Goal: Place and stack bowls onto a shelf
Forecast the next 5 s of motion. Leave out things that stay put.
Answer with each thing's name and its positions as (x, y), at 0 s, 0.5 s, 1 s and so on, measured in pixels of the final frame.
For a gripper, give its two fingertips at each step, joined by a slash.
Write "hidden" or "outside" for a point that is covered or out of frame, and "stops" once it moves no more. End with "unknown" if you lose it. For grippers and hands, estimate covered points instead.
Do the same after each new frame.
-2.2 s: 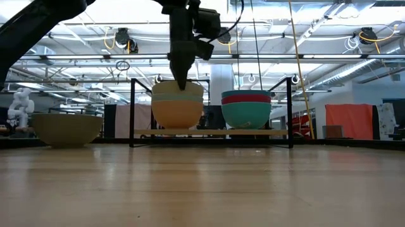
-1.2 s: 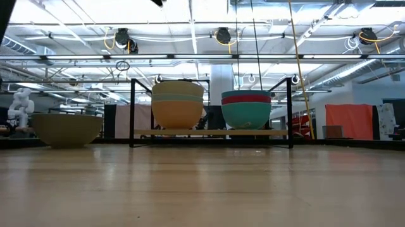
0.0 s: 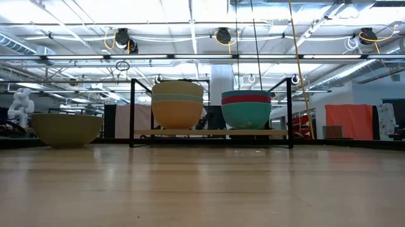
purple bowl: hidden hidden hidden hidden hidden hidden hidden hidden hidden (130, 29) (165, 32)
left gripper: outside outside outside outside outside outside outside outside outside (143, 22)/(141, 20) (175, 27)/(174, 25)

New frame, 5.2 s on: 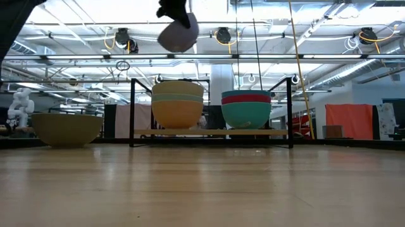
purple bowl: (179, 33) (179, 48) (178, 63) (178, 78) (174, 87) (173, 90) stops
left gripper: (189, 28)/(187, 26) (187, 44)/(186, 42) (186, 59)/(186, 58) (185, 75)/(185, 74) (186, 84)/(186, 84) (185, 78)/(187, 79) (186, 73)/(187, 73) (182, 78)/(184, 78) (183, 84)/(185, 84) (183, 87)/(184, 87) (179, 69)/(181, 69)

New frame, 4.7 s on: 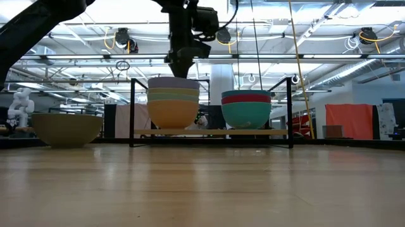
left gripper: (182, 86)/(183, 86) (177, 58)/(179, 58) outside outside outside (83, 49)/(85, 49) (69, 65)/(72, 65) (61, 96)/(64, 97) (58, 111)/(60, 111) (66, 116)/(68, 116) (64, 122)/(71, 122)

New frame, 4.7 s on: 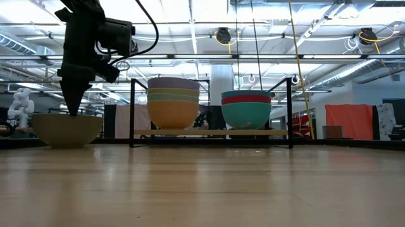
olive tan bowl: (67, 130) (67, 130) (50, 130) (81, 80) (119, 62) (157, 44) (194, 26) (198, 3) (200, 1) stops
left gripper: (73, 116)/(75, 116) (59, 126)/(68, 125) (54, 128)/(56, 127) (86, 77)/(88, 76) (118, 53)/(118, 52) (149, 30)/(149, 29) (181, 6)/(179, 5) outside outside outside outside

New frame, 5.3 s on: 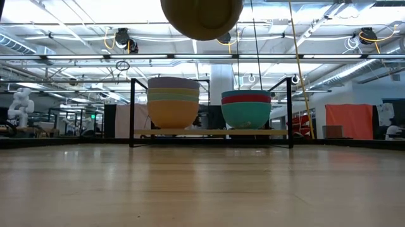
olive tan bowl: (202, 3) (215, 9) (222, 19) (223, 29) (228, 41) (241, 61) (245, 84) (243, 94) stops
left gripper: outside outside (197, 8)/(199, 6) (196, 8)/(198, 5) (190, 7)/(191, 5) (175, 7)/(177, 5) (171, 7)/(173, 5) (171, 8)/(173, 6) (165, 10)/(167, 8) outside outside
right gripper: outside outside (246, 8)/(244, 6) (244, 12)/(242, 10) (244, 25)/(242, 23) (249, 49)/(247, 47) (251, 74)/(250, 73) (247, 86)/(246, 85) (246, 65)/(244, 63) outside outside

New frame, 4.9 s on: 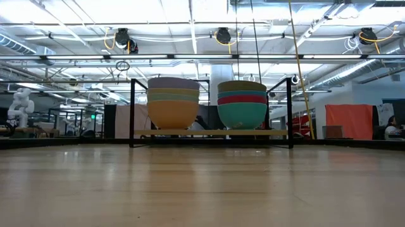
left gripper: outside outside outside outside outside outside outside outside (67, 1)/(68, 0) (77, 17)/(78, 16) (93, 45)/(94, 43)
right gripper: outside outside outside outside outside outside outside (325, 17)/(323, 15) (314, 33)/(313, 31) (309, 42)/(308, 41) (307, 47)/(306, 45)

